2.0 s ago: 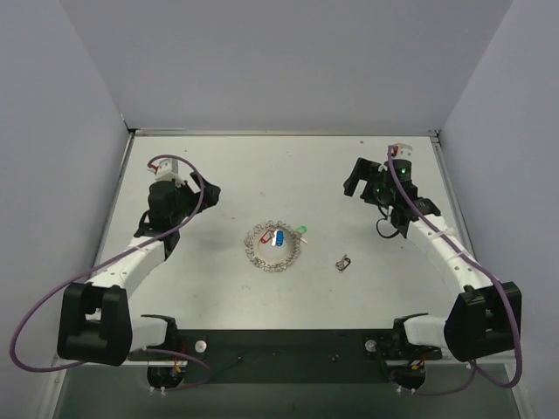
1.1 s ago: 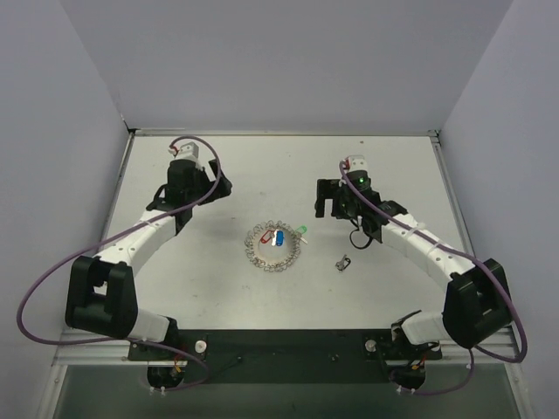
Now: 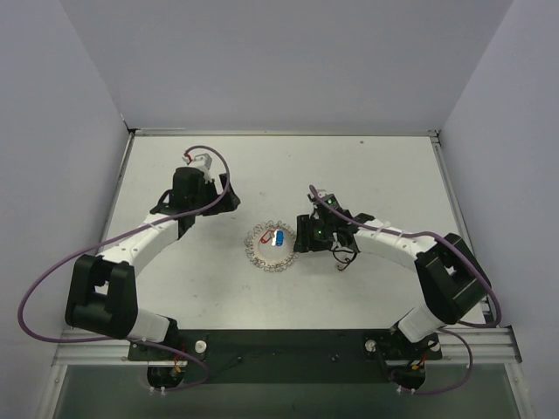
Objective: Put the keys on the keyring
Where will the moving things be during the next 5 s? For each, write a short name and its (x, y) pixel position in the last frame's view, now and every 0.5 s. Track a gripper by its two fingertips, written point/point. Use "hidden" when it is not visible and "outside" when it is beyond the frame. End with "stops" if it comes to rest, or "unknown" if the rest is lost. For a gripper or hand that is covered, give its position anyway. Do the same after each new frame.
metal keyring disc with tagged keys: (273, 246) (273, 246) (273, 246) (274, 245) (280, 241) (290, 238) (292, 252) (306, 265) stops
robot's left gripper: (214, 204)/(238, 201) (215, 204)/(239, 201) (216, 204)/(240, 201) (216, 204)/(240, 202) (218, 199)/(241, 198) (221, 194)/(244, 194) (232, 190)/(252, 194) (236, 189)/(254, 195) (250, 204)/(269, 209) (258, 238)/(277, 241) (263, 250)/(279, 251)
robot's right gripper: (295, 249)/(307, 248) (296, 253)/(305, 252) (297, 252)/(301, 252) (299, 249)/(301, 249) (299, 237)/(302, 236) (297, 228)/(300, 227) (294, 225)/(297, 223) (290, 222)/(292, 220) (298, 229)/(321, 220) (310, 230)/(335, 227) (309, 238)/(327, 235)

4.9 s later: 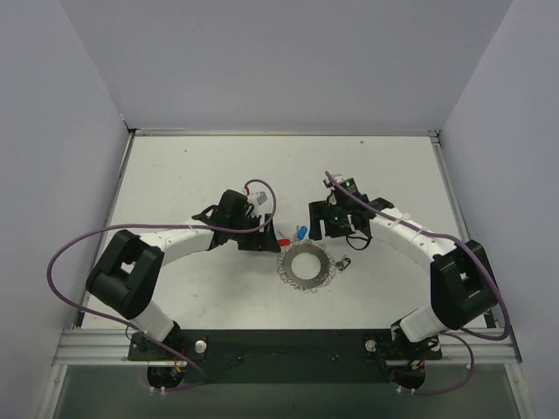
robot's left gripper: (263, 249)/(279, 250) (263, 252)/(279, 252) (263, 252)/(280, 252) (263, 253)/(280, 253) (263, 252)/(280, 252) (264, 252)/(280, 252) (268, 255)/(281, 256) (271, 254)/(282, 254) (281, 246)/(288, 246) (286, 248)/(289, 248) (288, 250)/(288, 250)
robot's right gripper: (310, 237)/(331, 234) (306, 241)/(316, 238) (308, 242)/(314, 241) (305, 241)/(311, 239) (304, 242)/(310, 240) (301, 241)/(317, 235) (301, 239)/(320, 233) (300, 251)/(318, 244) (301, 250)/(320, 242) stops

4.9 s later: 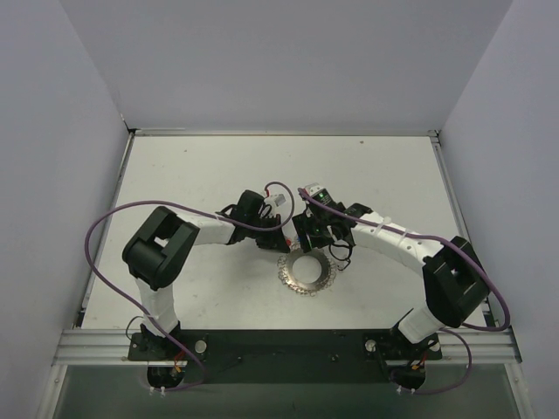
metal keyring disc with tagged keys: (307, 269) (298, 266) (286, 261) (277, 255) (281, 251) (286, 254) (286, 257) (286, 258) (286, 257) (287, 249) (287, 236)
robot's left gripper: (289, 250)/(289, 250) (282, 242)/(282, 242) (279, 234)/(279, 234) (283, 231)/(283, 231) (288, 234)/(288, 234) (290, 238)/(290, 238) (291, 238)/(291, 238) (292, 238)/(292, 238) (292, 235)/(292, 235) (290, 218)/(293, 232) (278, 206)/(284, 226)
robot's right gripper: (303, 247)/(322, 240) (303, 241)/(322, 234) (292, 239)/(308, 227) (285, 244)/(298, 227) (287, 247)/(293, 233) (291, 249)/(293, 235) (290, 245)/(291, 240) (290, 244)/(291, 241) (290, 243)/(290, 240) (291, 238)/(292, 235) (293, 229)/(294, 226)

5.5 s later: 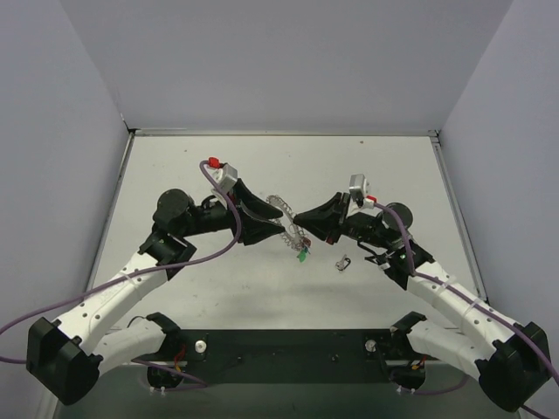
metal keyring disc with tagged keys: (287, 223) (283, 222) (286, 222) (291, 223) (293, 225) (288, 231) (285, 239) (282, 244) stops
robot's left gripper: (282, 212)/(285, 226) (283, 213)/(283, 223) (285, 212)/(284, 222) (286, 210)/(285, 219) (286, 210)/(285, 218) (279, 206)/(280, 215) (274, 204)/(277, 214) (279, 212)/(281, 223) (277, 213)/(278, 221) stops
robot's right gripper: (294, 219)/(295, 216) (292, 217)/(292, 214) (290, 216)/(290, 212) (288, 214)/(289, 211) (287, 215)/(288, 211) (290, 219)/(290, 215) (289, 225)/(289, 222) (287, 225)/(286, 221) (282, 218)/(282, 215) (281, 223)/(281, 220) (281, 227)/(282, 224)

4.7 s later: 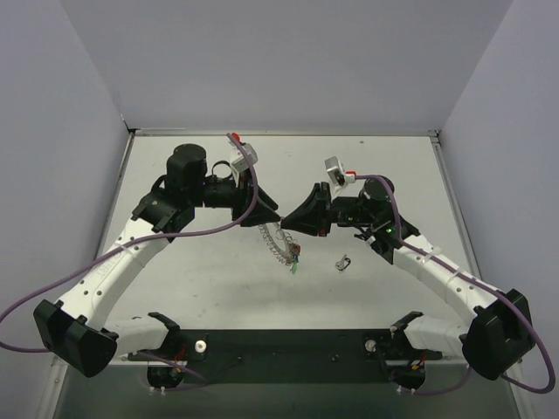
metal keyring disc with tagged keys: (279, 242) (280, 244) (279, 242) (275, 237) (271, 221) (269, 219) (264, 230) (257, 249) (253, 263) (253, 268) (253, 269)
robot's left gripper: (278, 207)/(281, 217) (279, 216)/(281, 223) (284, 224)/(284, 224) (284, 218)/(284, 218) (276, 198)/(276, 198) (272, 194)/(272, 194) (267, 203)/(267, 203) (256, 233)/(256, 233) (258, 242)/(258, 242) stops
robot's right gripper: (281, 225)/(281, 221) (282, 227)/(282, 224) (281, 230)/(282, 227) (286, 226)/(292, 205) (286, 225)/(304, 201) (278, 232)/(296, 204) (282, 221)/(304, 197) (288, 230)/(309, 211) (282, 244)/(298, 228) (274, 238)/(291, 232) (265, 242)/(270, 249)

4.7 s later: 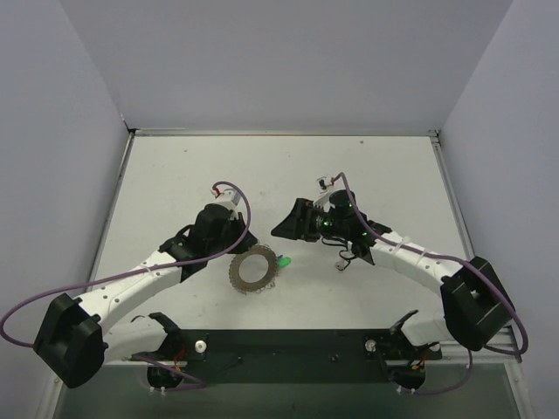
metal keyring disc with tagged keys: (253, 269) (253, 269) (253, 270) (252, 271) (252, 271) (252, 271) (252, 273) (252, 263) (255, 246) (263, 254) (269, 268)
robot's left gripper: (255, 240)/(255, 240) (255, 239)/(255, 239) (254, 241)/(254, 241) (253, 242)/(253, 242) (252, 242)/(252, 242) (252, 242)/(252, 242) (254, 244)/(254, 244) (257, 245)/(257, 245) (260, 225)/(260, 225) (261, 266)/(261, 266) (274, 260)/(274, 260)
robot's right gripper: (272, 233)/(284, 234) (263, 244)/(268, 250) (268, 249)/(273, 255) (264, 250)/(269, 256) (263, 249)/(266, 253) (261, 244)/(263, 248) (268, 239)/(276, 243) (273, 254)/(288, 250) (284, 248)/(301, 243) (283, 256)/(298, 248) (275, 245)/(283, 233)

